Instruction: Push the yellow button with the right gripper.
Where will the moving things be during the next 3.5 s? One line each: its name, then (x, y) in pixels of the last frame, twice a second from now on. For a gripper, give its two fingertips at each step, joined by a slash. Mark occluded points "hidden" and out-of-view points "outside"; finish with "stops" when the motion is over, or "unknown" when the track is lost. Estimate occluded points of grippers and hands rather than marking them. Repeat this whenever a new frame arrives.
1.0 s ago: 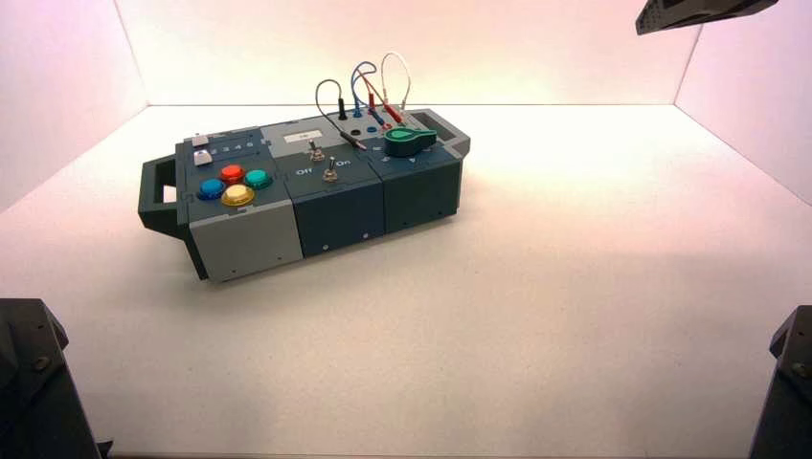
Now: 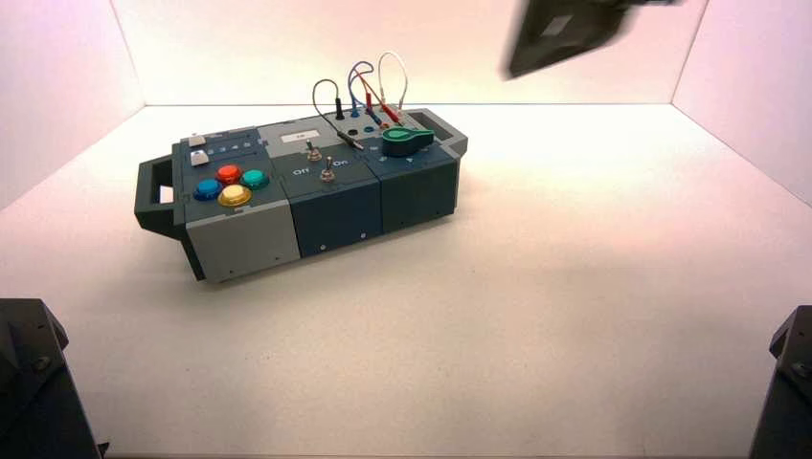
right gripper: (504, 76)/(509, 79) (365, 121)/(370, 122) (269, 155)/(274, 155) (237, 171)/(242, 171) (213, 186)/(217, 186) (223, 196)/(226, 196) (235, 191)/(239, 191) (235, 187)/(239, 187)

